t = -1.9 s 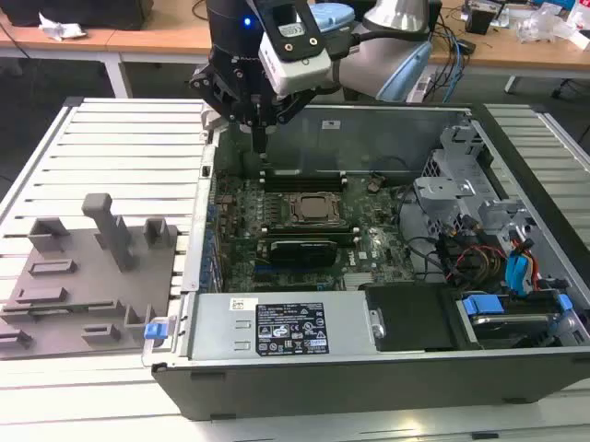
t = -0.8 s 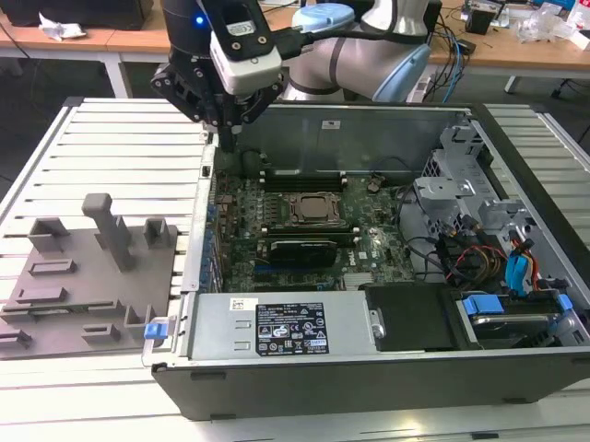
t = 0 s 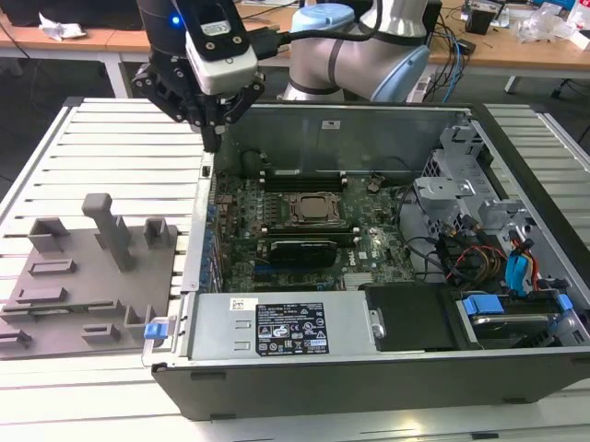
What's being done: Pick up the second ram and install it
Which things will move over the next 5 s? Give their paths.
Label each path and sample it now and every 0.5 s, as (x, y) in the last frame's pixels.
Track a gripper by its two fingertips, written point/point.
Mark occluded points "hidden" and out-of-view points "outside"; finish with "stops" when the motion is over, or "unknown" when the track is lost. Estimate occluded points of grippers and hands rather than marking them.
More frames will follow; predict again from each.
gripper: (182, 170)/(182, 170) (162, 170)/(162, 170) (144, 171)/(144, 171) (126, 172)/(125, 172) (111, 173)/(111, 173) (94, 173)/(93, 173) (80, 174)/(79, 174) (64, 175)/(63, 175) (47, 176)/(47, 176) (29, 177)/(28, 177) (13, 178)/(13, 178)

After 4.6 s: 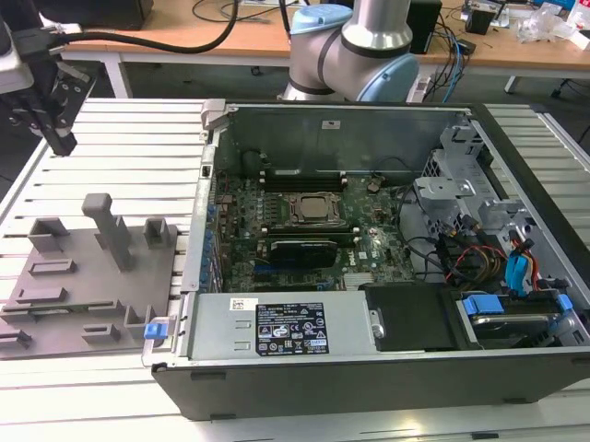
gripper: (26, 177)/(26, 177) (9, 178)/(9, 178) outside outside outside outside outside outside outside outside outside

